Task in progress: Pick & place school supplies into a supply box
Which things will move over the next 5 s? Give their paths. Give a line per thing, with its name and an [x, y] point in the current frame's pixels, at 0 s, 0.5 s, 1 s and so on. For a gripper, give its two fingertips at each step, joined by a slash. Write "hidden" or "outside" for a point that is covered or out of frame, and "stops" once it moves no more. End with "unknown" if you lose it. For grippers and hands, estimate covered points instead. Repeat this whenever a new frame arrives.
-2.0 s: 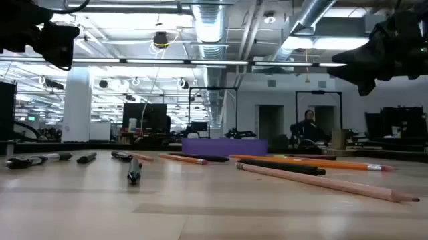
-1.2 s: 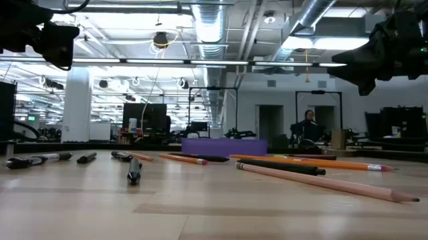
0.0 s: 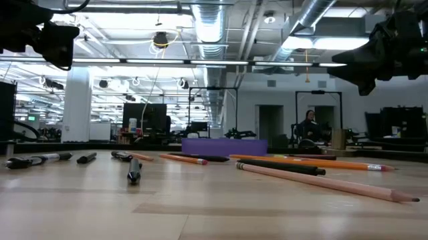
robot's left gripper: [76, 32]/[51, 18] [76, 28]/[52, 13] [78, 26]/[55, 10] [69, 5]/outside [84, 19]/outside [86, 22]/[67, 3] [84, 25]/[65, 9] stops
robot's right gripper: [331, 62]/[327, 73] [331, 61]/[327, 71] [334, 27]/[329, 41] [332, 28]/[330, 41] [322, 54]/[322, 65] [308, 76]/[309, 83] [314, 98]/[315, 106] [324, 130]/[331, 135] [325, 154]/[331, 155] [329, 167]/[335, 166] [331, 167]/[337, 167]

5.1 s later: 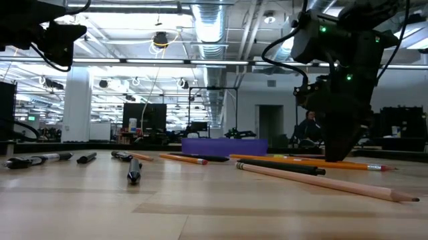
orange pencil with yellow eraser: [334, 163] [335, 163] [333, 160] [329, 156] [330, 156] [333, 158] [335, 161] [335, 161] [335, 161] [332, 155] [310, 135]
robot's right gripper: [331, 167]/[337, 167] [333, 167]/[335, 167] [332, 167]/[332, 167] [323, 158]/[324, 158] [322, 140]/[322, 140] [326, 137]/[327, 137] [328, 140]/[331, 139] [335, 166]/[336, 162] [337, 174]/[338, 171] [330, 162]/[330, 162] [319, 134]/[319, 134]

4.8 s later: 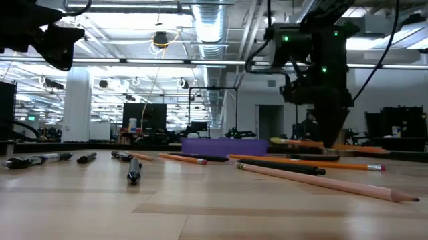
orange pencil with yellow eraser: [330, 146] [281, 118] [246, 113] [237, 131] hidden hidden hidden hidden hidden hidden hidden
robot's right gripper: [328, 147]/[328, 147] [285, 108]/[285, 108] [239, 114]/[239, 114] [232, 139]/[232, 139] [232, 138]/[233, 137] [249, 85]/[251, 86] [297, 84]/[299, 86] [318, 136]/[320, 137] [320, 157]/[322, 157] [318, 154]/[321, 154] [321, 161]/[324, 161]

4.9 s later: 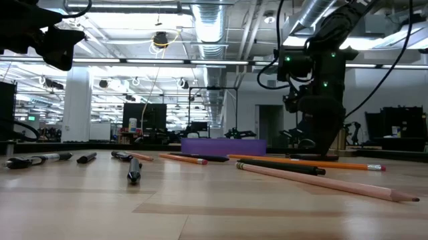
dark red pen: [312, 157] [310, 153] [308, 149] [290, 125] [253, 111] [244, 121] [244, 130] [245, 132] hidden hidden hidden
robot's left gripper: [81, 34]/[61, 19] [81, 34]/[61, 19] [81, 36]/[61, 21] [81, 36]/[61, 21] [82, 36]/[61, 21] [82, 37]/[61, 22] [82, 37]/[61, 22] [82, 37]/[61, 22] [82, 37]/[61, 22] [80, 36]/[58, 20] [80, 52]/[59, 40]
robot's right gripper: [320, 156]/[322, 156] [325, 166]/[327, 166] [324, 159]/[324, 159] [299, 125]/[299, 125] [259, 109]/[259, 109] [249, 125]/[249, 125] [249, 129]/[249, 130] [248, 129]/[248, 130] [248, 130]/[248, 130] [252, 117]/[253, 118] [266, 97]/[268, 98]

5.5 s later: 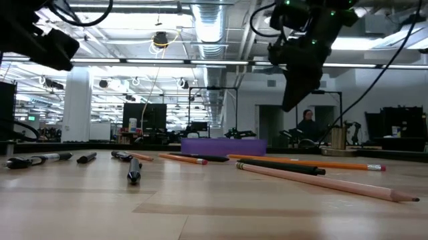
robot's left gripper: [68, 68]/[41, 57] [50, 83]/[10, 84] [46, 130]/[29, 130] [64, 110]/[81, 98] [47, 116]/[69, 109] [40, 135]/[64, 132] [37, 142]/[61, 140] [28, 158]/[54, 159] [27, 160]/[54, 160] [27, 161]/[54, 161] [31, 161]/[54, 162]
robot's right gripper: [283, 111]/[284, 112] [286, 108]/[287, 108] [295, 113]/[296, 112] [285, 108]/[286, 108] [293, 110]/[293, 110] [299, 112]/[299, 111] stops

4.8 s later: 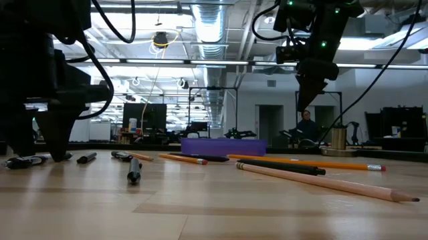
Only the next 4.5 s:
black and silver pen: [39, 160] [39, 160] [38, 159] [38, 156] [46, 133] [99, 70] [163, 62] [199, 71] [214, 101] [217, 120]
robot's left gripper: [29, 161]/[55, 162] [39, 161]/[51, 162] [42, 161]/[46, 162] [45, 160]/[51, 160] [40, 136]/[46, 137] [108, 66]/[111, 67] [172, 60]/[173, 60] [208, 64]/[209, 64] [218, 105]/[218, 106] [219, 123]/[218, 124]
robot's right gripper: [299, 112]/[298, 111] [299, 112]/[298, 111] [299, 112]/[298, 111] [298, 112]/[298, 111] [298, 112]/[298, 111] [300, 112]/[299, 111] [305, 74]/[304, 75] [312, 64]/[311, 66] [313, 85]/[312, 88] [313, 88]/[313, 91]

